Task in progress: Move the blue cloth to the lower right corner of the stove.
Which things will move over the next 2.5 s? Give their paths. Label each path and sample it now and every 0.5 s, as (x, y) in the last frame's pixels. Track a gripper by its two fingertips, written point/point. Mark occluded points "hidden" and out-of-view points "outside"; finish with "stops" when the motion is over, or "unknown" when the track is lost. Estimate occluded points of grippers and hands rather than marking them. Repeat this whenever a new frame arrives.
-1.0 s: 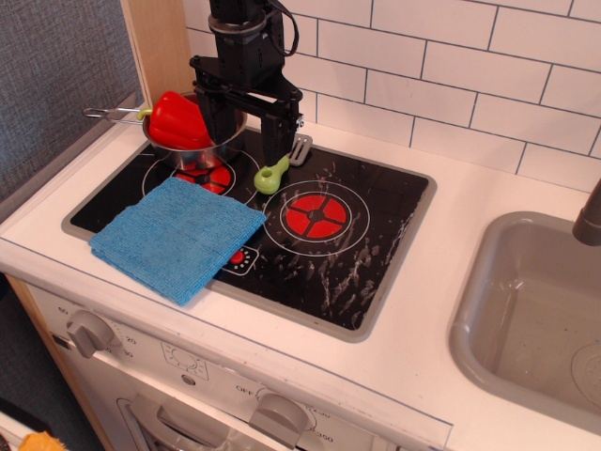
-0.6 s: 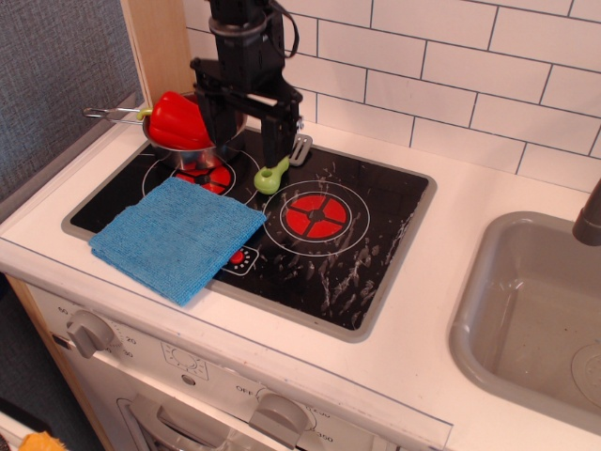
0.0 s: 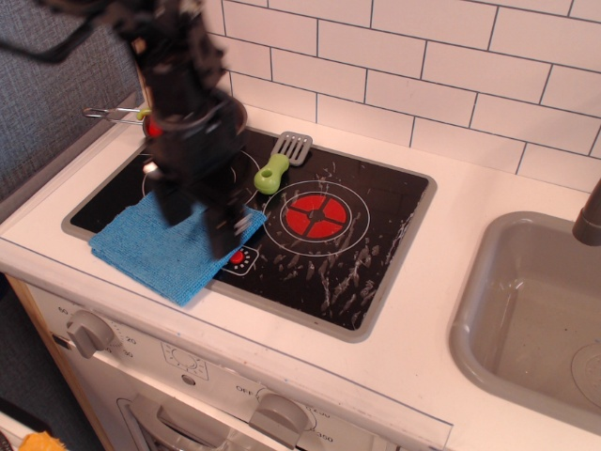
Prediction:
blue cloth: (177, 239) (178, 239) (178, 239) (232, 245) (362, 285) (349, 290)
grey spatula with green handle: (283, 163) (283, 163) (283, 163) (287, 162) (305, 155) (305, 155)
black robot gripper: (174, 224)/(222, 256) (144, 236)/(190, 267) (144, 234)/(190, 261) (204, 238)/(252, 270) (357, 278)/(411, 323) (334, 279)/(392, 316)

